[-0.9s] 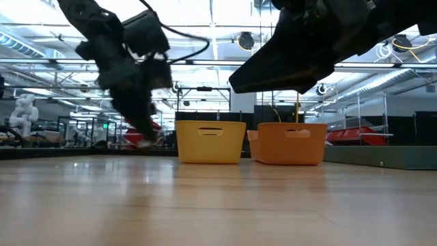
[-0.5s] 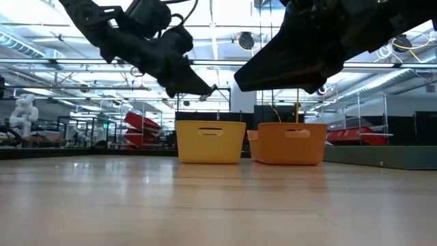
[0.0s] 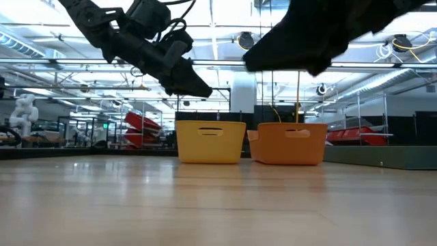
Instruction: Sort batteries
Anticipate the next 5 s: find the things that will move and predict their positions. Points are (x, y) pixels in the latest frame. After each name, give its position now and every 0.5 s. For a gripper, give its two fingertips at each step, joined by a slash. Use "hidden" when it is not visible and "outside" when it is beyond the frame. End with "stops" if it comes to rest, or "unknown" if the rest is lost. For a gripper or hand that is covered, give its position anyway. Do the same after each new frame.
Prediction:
robot's left gripper: (208, 96)/(210, 93) (186, 54)/(186, 49) (143, 59)/(143, 55) (126, 67)/(125, 65) (115, 78)/(115, 78) (106, 65)/(106, 65) stops
robot's right gripper: (243, 63)/(246, 69) (273, 24)/(273, 24) (320, 44)/(320, 44) (335, 39)/(335, 39) (340, 33)/(340, 33) (339, 36)/(339, 36) (335, 57)/(335, 57) stops

